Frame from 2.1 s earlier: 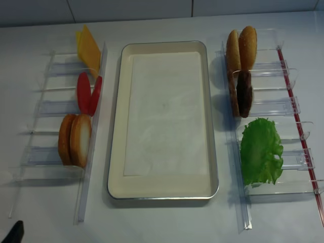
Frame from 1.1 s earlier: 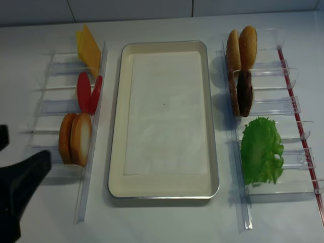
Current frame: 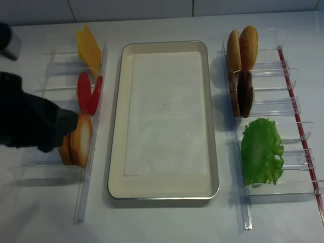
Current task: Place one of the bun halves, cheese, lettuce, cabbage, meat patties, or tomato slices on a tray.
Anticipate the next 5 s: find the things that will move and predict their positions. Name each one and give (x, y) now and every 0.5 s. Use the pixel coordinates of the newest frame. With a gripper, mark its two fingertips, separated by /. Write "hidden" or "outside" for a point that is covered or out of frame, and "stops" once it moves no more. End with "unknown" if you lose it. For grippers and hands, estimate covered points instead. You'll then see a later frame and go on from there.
black robot gripper: (77, 116)/(71, 127) (102, 126)/(84, 136) (97, 125)/(77, 130) (94, 127)/(74, 129) (93, 130)/(73, 131) (93, 134)/(72, 133) (93, 140)/(72, 137) (95, 144)/(73, 140) (94, 145)/(73, 141) (90, 139)/(75, 137) (88, 136)/(75, 135)

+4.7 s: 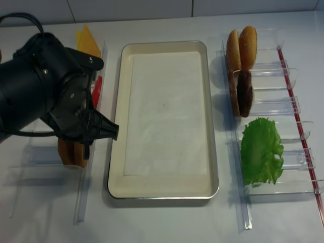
bun half with pale cut face: (81, 141) (81, 141) (80, 137) (81, 132) (129, 124) (174, 123) (175, 124) (176, 125) (175, 128) (175, 130) (173, 134)
brown bun half: (67, 140) (67, 140) (71, 140) (75, 140) stops
black robot gripper: (88, 136)/(75, 135) (88, 135)/(75, 134) (87, 129)/(74, 129) (87, 122)/(74, 123) (128, 118)/(116, 121) (170, 118)/(160, 124) (170, 118)/(161, 125) (170, 119)/(162, 126) (170, 121)/(162, 128) (170, 123)/(162, 130) (168, 127)/(160, 134)

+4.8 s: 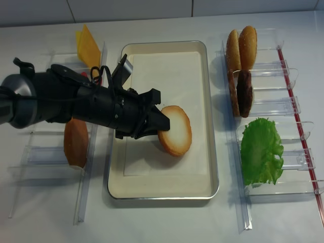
bun half with pale cut face: (175, 131) (172, 137) (171, 139) (168, 141) (167, 143) stops
black robot gripper: (170, 125)/(161, 131) (167, 130)/(159, 136) (166, 133)/(157, 139) (165, 137)/(152, 143) (160, 134)/(145, 139) (153, 129)/(136, 131) (127, 116)/(109, 119) (81, 98)/(71, 114) (41, 128)/(39, 142) (27, 168)/(27, 177) (21, 200)/(22, 207)

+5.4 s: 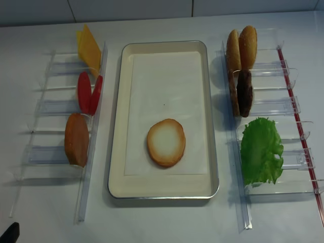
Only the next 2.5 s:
black robot gripper: (17, 223)/(18, 229) (17, 222)/(18, 229) (6, 218)/(8, 226) (1, 217)/(2, 225) stops

